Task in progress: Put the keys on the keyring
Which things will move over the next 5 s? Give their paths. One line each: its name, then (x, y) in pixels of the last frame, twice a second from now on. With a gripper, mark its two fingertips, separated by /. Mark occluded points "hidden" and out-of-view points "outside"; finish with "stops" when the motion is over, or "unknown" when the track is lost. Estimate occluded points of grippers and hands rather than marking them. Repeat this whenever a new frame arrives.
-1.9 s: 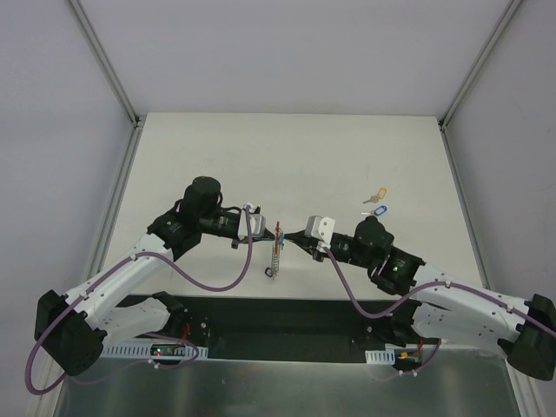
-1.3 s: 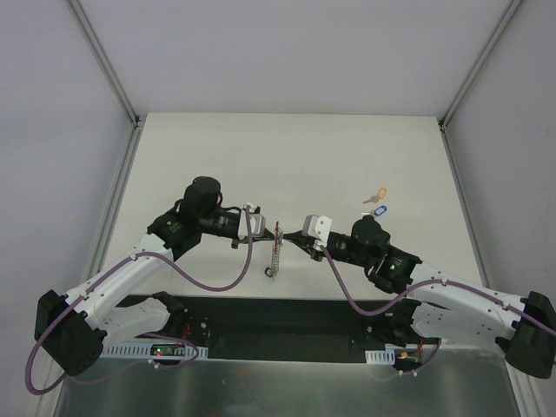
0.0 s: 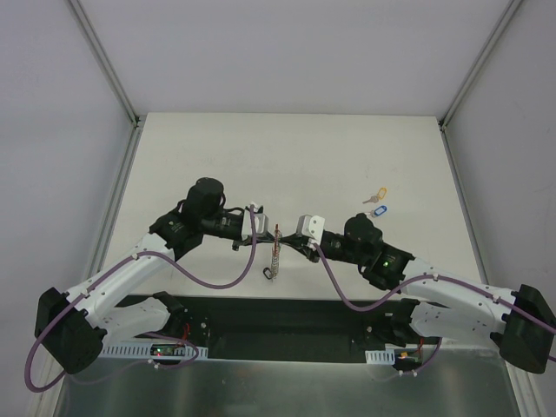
large metal keyring with red grip: (275, 250) (277, 251) (278, 249) (278, 246) (278, 243) (278, 242) (280, 240) (281, 237) stops
key with black tag: (268, 274) (270, 275) (269, 274) (269, 272) (268, 270) (269, 269) (276, 267) (278, 265) stops
robot's left gripper: (277, 239)/(277, 239) (277, 240)/(277, 240) (277, 237)/(277, 238) (278, 233)/(278, 234) (279, 231)/(279, 231) (279, 228)/(279, 228) (279, 224)/(279, 224) stops
robot's right gripper: (279, 240)/(279, 240) (279, 242)/(280, 241) (286, 236)/(289, 227) (286, 240)/(289, 231) (283, 240)/(285, 231) (282, 237)/(282, 236) (285, 231)/(290, 218) (288, 225)/(295, 213) (288, 221)/(293, 211) (287, 221)/(290, 214) (285, 221)/(286, 217)

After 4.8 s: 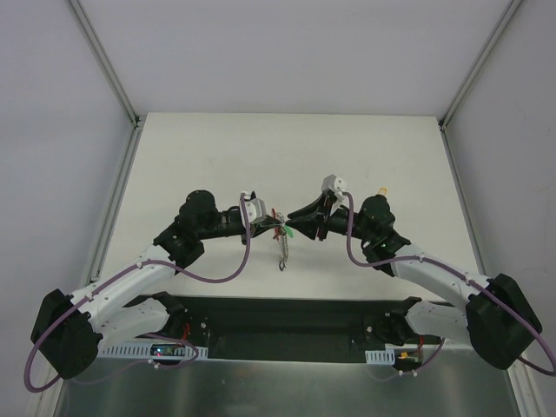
large metal keyring with red grip: (281, 235) (281, 234) (281, 234) (281, 235) (285, 254) stops
key with green tag: (287, 230) (286, 230) (286, 230) (286, 229) (288, 240) stops
robot's left gripper: (281, 222)/(281, 222) (281, 221)/(281, 221) (281, 220)/(281, 221) (280, 221)/(280, 223) (278, 224)/(278, 229) (284, 237)/(284, 244) (279, 225)/(281, 231) (280, 231)/(282, 237) (282, 231)/(285, 239) (282, 238)/(284, 244) (282, 235)/(284, 239)
robot's right gripper: (286, 221)/(288, 215) (284, 221)/(285, 218) (282, 221)/(282, 219) (282, 221)/(282, 221) (284, 230)/(284, 230) stops

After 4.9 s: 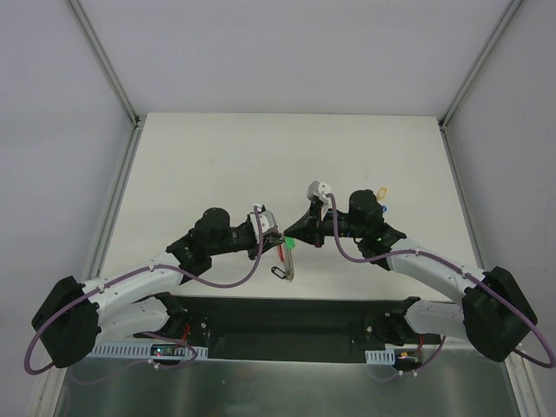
large metal keyring with red grip: (286, 255) (287, 253) (286, 253) (282, 252) stops
key with green tag: (289, 242) (289, 242) (289, 242) (284, 242) (283, 242) (283, 241) (283, 241) (279, 234) stops
robot's left gripper: (282, 236)/(284, 239) (283, 234)/(285, 238) (285, 236)/(285, 236) (280, 235)/(280, 235) (278, 234)/(278, 235) stops
robot's right gripper: (284, 232)/(284, 232) (284, 232)/(284, 232) (284, 233)/(284, 232) (299, 226)/(299, 226) (289, 232)/(291, 225) (280, 231)/(281, 228) (280, 231)/(281, 231) (287, 226)/(287, 226) (287, 229)/(289, 224) (282, 234)/(283, 227) (281, 234)/(281, 234)

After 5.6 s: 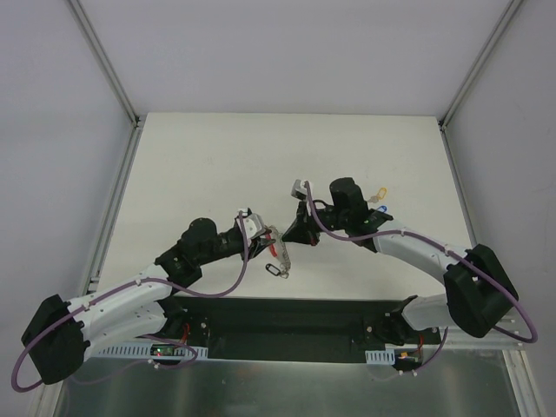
robot's left gripper: (273, 231)/(276, 238) (273, 227)/(278, 239) (276, 233)/(278, 245) (278, 231)/(279, 239) (280, 236)/(281, 238) (279, 235)/(279, 235) (275, 236)/(275, 236) (279, 237)/(279, 238) stops
robot's right gripper: (282, 238)/(282, 238) (283, 240)/(283, 240) (283, 240)/(283, 240) (282, 241)/(282, 241) (282, 240)/(282, 240) (286, 237)/(286, 237) (293, 233)/(293, 233) (287, 238)/(288, 231) (286, 239)/(286, 234) (285, 238)/(285, 238) (284, 240)/(284, 240)

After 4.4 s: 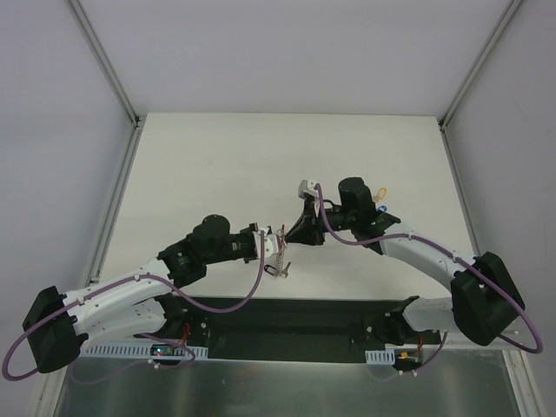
key with black tag: (275, 270) (274, 271) (280, 275) (285, 279) (282, 278) (274, 275) (271, 274) (269, 274) (269, 274) (271, 274) (274, 274)
robot's right gripper: (285, 239)/(285, 237) (284, 239)/(284, 239) (284, 241)/(284, 241) (286, 238)/(286, 236) (292, 236)/(295, 228) (287, 234)/(289, 224) (282, 233)/(284, 224) (279, 232)/(280, 224) (280, 230)/(280, 230) stops

